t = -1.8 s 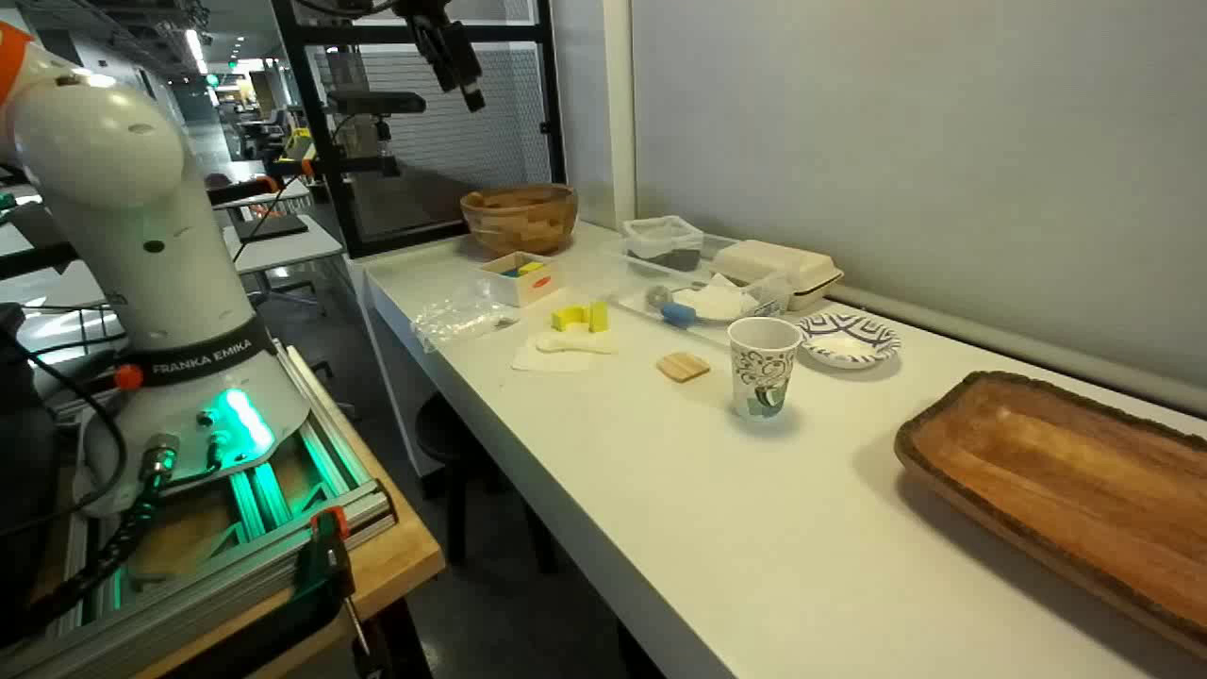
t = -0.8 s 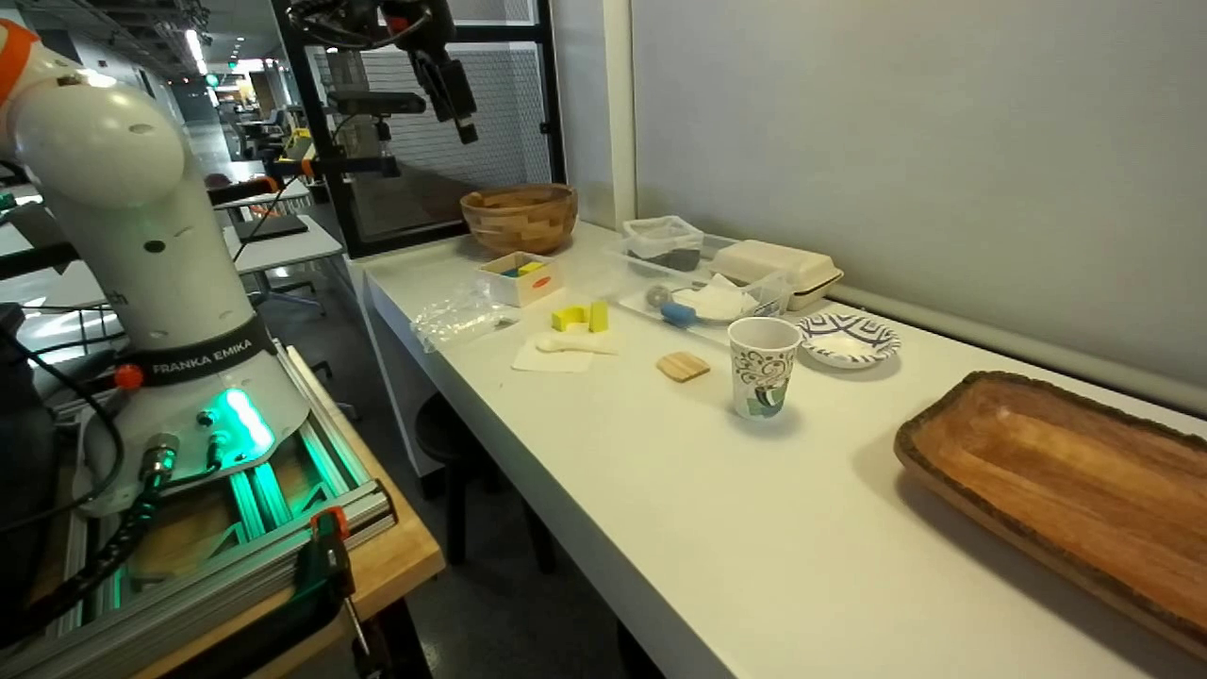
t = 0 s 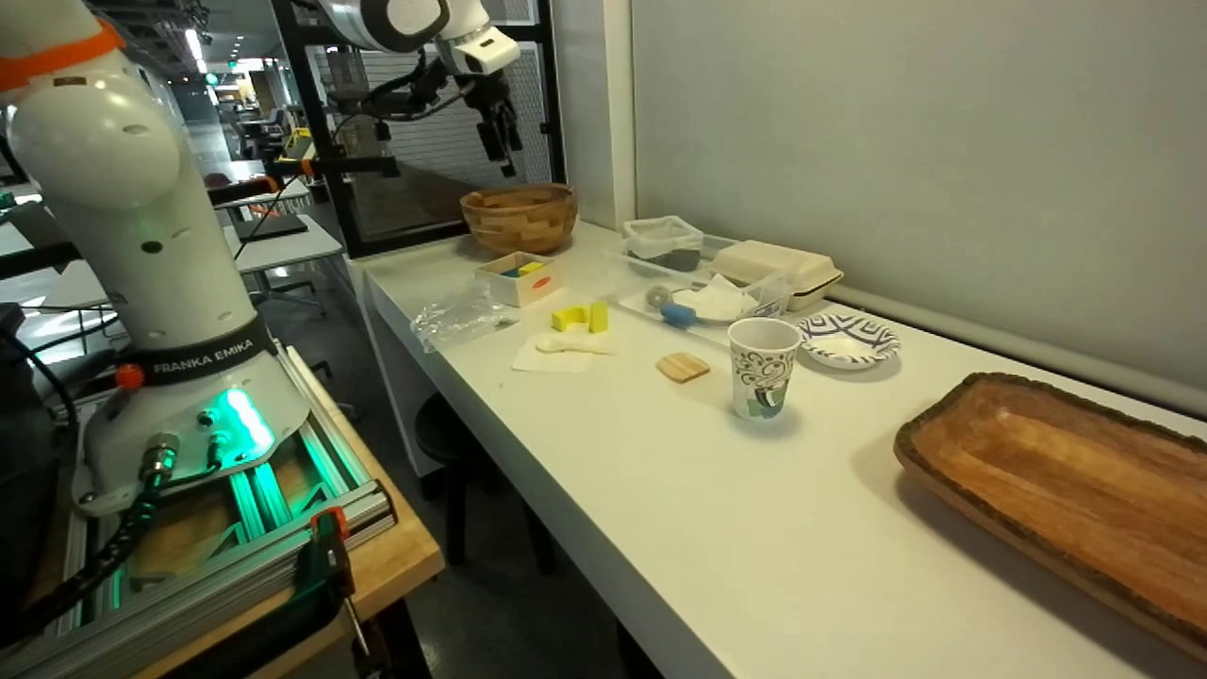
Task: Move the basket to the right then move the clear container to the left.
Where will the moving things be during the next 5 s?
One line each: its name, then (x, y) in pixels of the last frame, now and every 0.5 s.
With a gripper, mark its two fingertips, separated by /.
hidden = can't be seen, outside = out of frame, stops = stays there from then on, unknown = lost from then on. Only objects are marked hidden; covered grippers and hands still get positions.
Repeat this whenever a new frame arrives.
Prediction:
dark wicker basket with white liner: (664, 243) (664, 243) (664, 243) (664, 243) (664, 243) (664, 243) (664, 243) (664, 242) (664, 238) (659, 217) (671, 171)
gripper: (512, 175)/(517, 151) (569, 194)/(587, 169) (583, 200)/(603, 175) (580, 199)/(601, 174) (570, 203)/(594, 180) (587, 206)/(615, 184) (607, 219)/(636, 198) (624, 238)/(649, 223) (637, 256)/(645, 251) (632, 235)/(637, 233) (644, 181)/(650, 179)

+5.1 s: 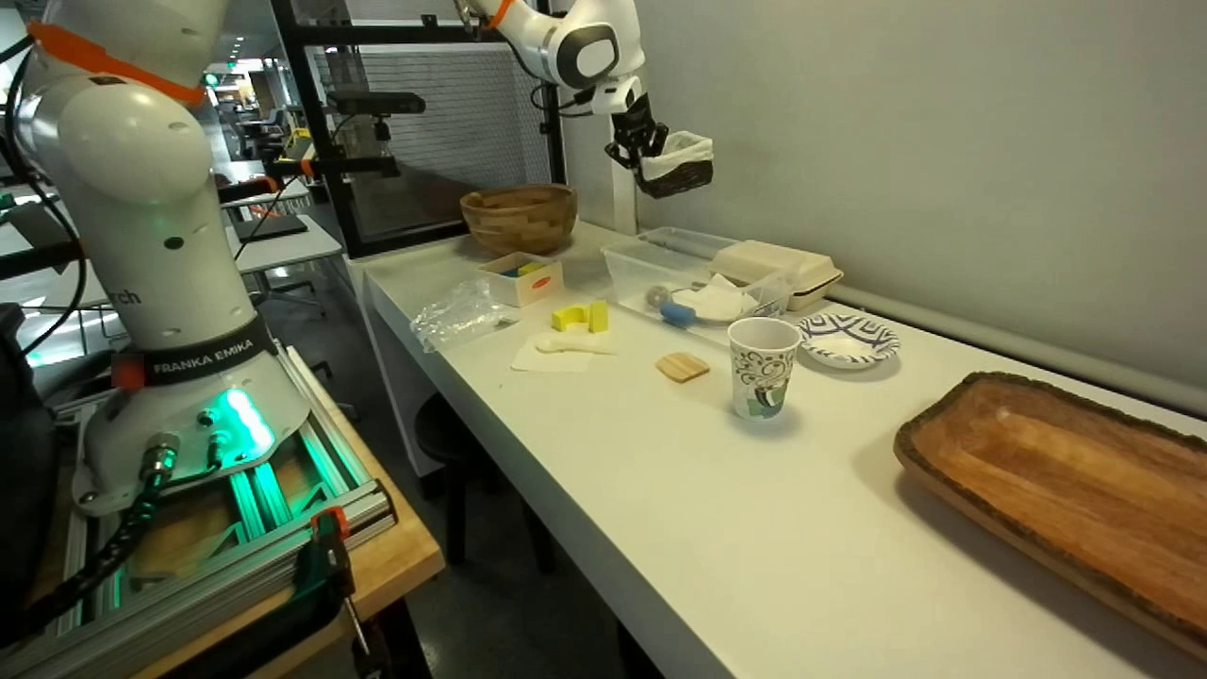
dark wicker basket with white liner: (673, 164) (631, 164) (634, 172) (644, 175) (629, 196) (612, 245) (611, 320) (637, 391) (655, 429) stops
gripper: (643, 180)/(648, 177) (595, 170)/(602, 169) (592, 179)/(599, 178) (598, 184)/(606, 183) (579, 199)/(587, 199) (541, 241)/(553, 242) (537, 321)/(550, 321) (569, 403)/(580, 401) (602, 427)/(633, 417) (612, 338)/(667, 321) (651, 220)/(687, 200)

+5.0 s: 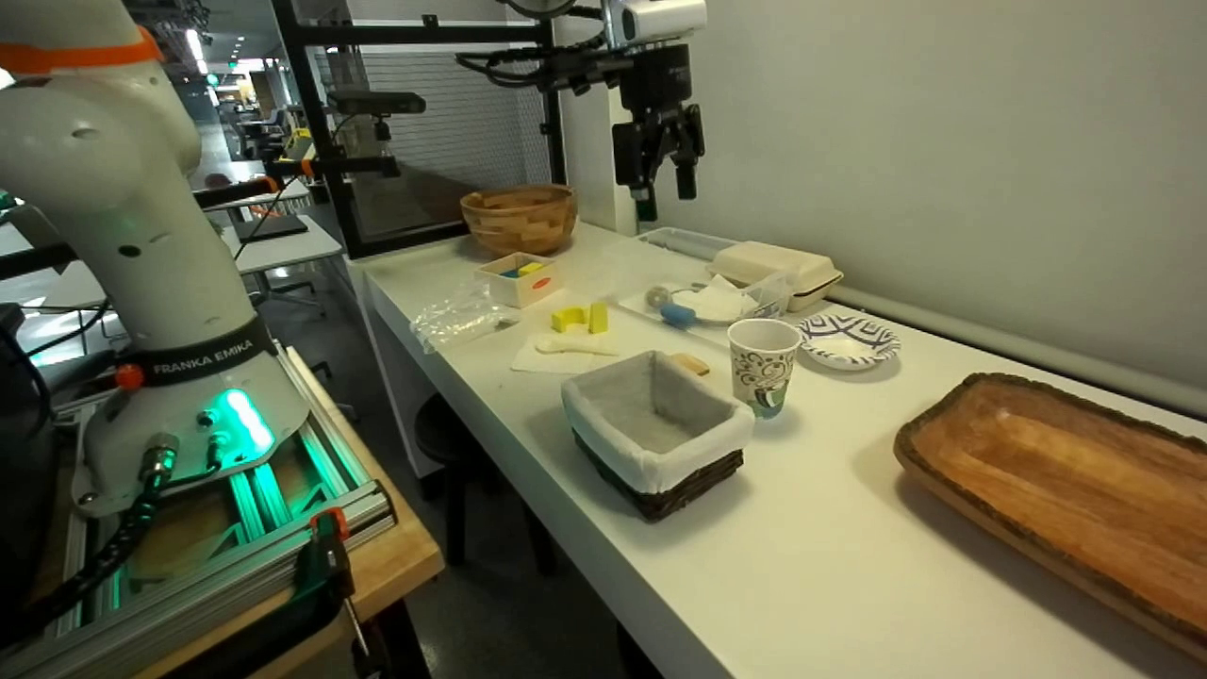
clear plastic container: (698, 281) (698, 281) (698, 281) (698, 281) (698, 281) (698, 281) (698, 281) (696, 279) (686, 275) (656, 270) (646, 263)
gripper: (651, 220)/(687, 200) (663, 224)/(689, 205) (720, 229)/(711, 215) (771, 243)/(737, 234) (788, 248)/(748, 241) (788, 259)/(741, 248) (788, 288)/(748, 274) (771, 298)/(758, 293) (754, 292)/(751, 290) (718, 283)/(715, 282) (692, 269)/(690, 267)

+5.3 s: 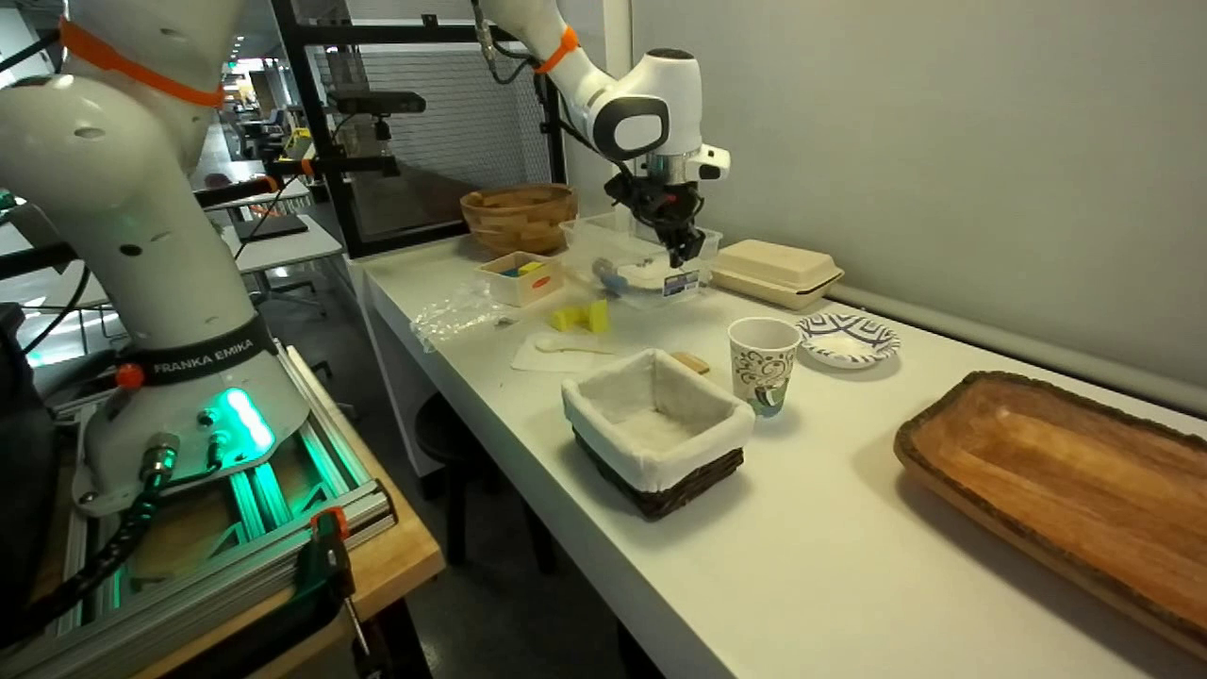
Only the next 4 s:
gripper: (679, 268)/(676, 267) (658, 260)/(656, 258) (647, 257)/(646, 255) (654, 256)/(652, 255) (657, 254)/(656, 252) (667, 251)/(665, 250) (679, 249)/(675, 248) (683, 241)/(661, 234) (688, 190)/(654, 179)

